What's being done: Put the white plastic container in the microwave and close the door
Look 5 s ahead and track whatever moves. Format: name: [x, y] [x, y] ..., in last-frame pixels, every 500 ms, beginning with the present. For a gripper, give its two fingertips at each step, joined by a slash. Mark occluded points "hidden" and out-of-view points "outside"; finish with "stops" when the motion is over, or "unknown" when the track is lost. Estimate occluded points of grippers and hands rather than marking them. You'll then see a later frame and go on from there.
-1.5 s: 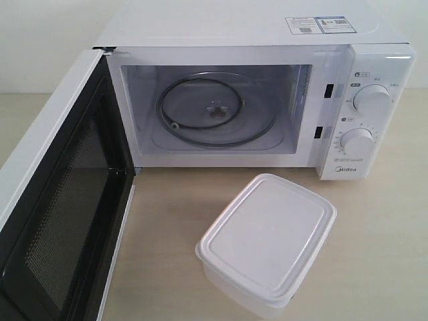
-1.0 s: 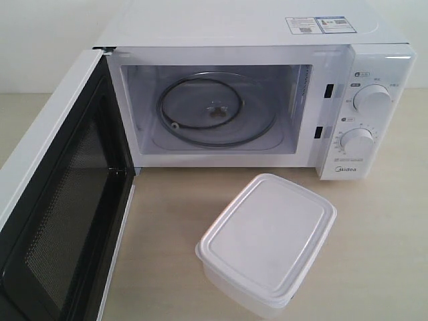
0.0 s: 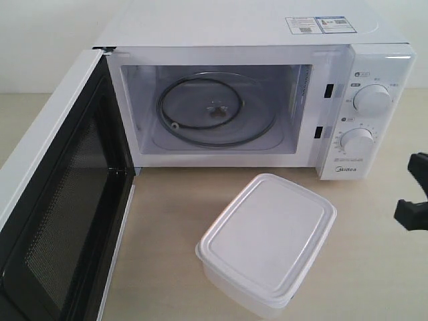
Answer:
white plastic container: [266, 245] [266, 245] [266, 245] [263, 242] [247, 231] [244, 229] stops
robot's right gripper: [410, 165]/[410, 165] [338, 229]/[338, 229] [328, 253]/[328, 253] [331, 231]/[331, 231] [296, 201]/[296, 201] [313, 216]/[313, 216] [330, 222]/[330, 222] [292, 240]/[292, 240] [290, 225]/[306, 241] [279, 232]/[294, 245] [281, 229]/[287, 234]

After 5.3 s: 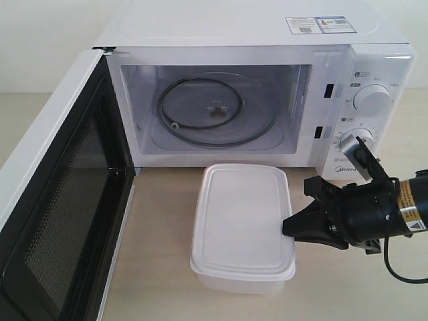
white plastic container: [243, 228] [237, 194] [231, 160] [226, 130] [224, 113] [224, 102] [222, 106] stops
robot's right gripper: [281, 228]/[286, 232] [259, 210]/[263, 214] [233, 170]/[237, 175] [240, 147]/[243, 153] [233, 118]/[234, 124] [231, 111]/[232, 117] [230, 97]/[233, 116] [228, 103]/[234, 121] [217, 153]/[217, 153] [213, 136]/[213, 136] [215, 156]/[215, 156]

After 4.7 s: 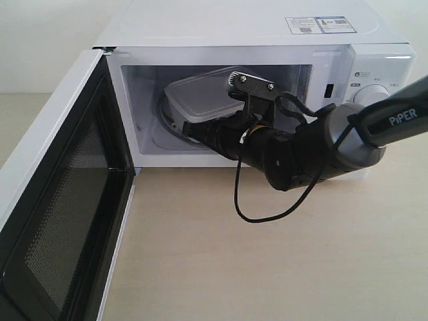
robot's right gripper: [213, 131]/[213, 131] [232, 159]/[232, 159] [328, 174]/[328, 174] outside outside outside outside stops

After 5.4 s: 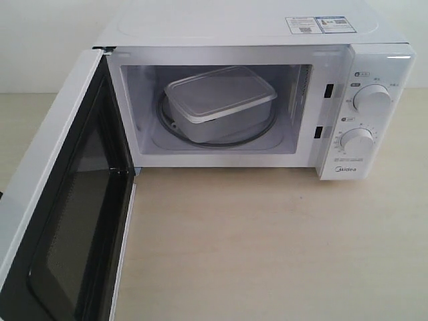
microwave door: [72, 206] [128, 185] [184, 165] [231, 142] [227, 134] [224, 126] [223, 123] [223, 123] [223, 122] stops
robot's left gripper: [9, 215]/[12, 216] [74, 210]/[77, 211] [182, 166]/[184, 167] [219, 117]/[222, 117] [214, 104]/[217, 104] [211, 99]/[214, 100] [94, 136]/[98, 137] outside outside stops
robot's right gripper: outside outside outside [407, 63]/[407, 63] [328, 128]/[328, 128] [317, 123]/[317, 123] [305, 95]/[305, 95] [306, 94]/[306, 94] [296, 90]/[296, 90] [302, 84]/[303, 84] [302, 97]/[302, 97]

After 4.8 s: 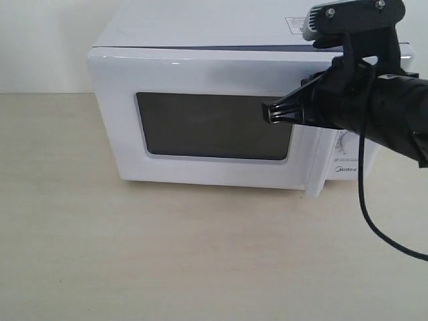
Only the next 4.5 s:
robot's right gripper: [303, 90]/[304, 90] [292, 86]/[292, 86] [291, 89]/[291, 89] [299, 91]/[299, 91] [299, 90]/[299, 90] [297, 72]/[297, 72] [301, 56]/[301, 56] [345, 93]/[345, 93] [367, 74]/[368, 74] outside

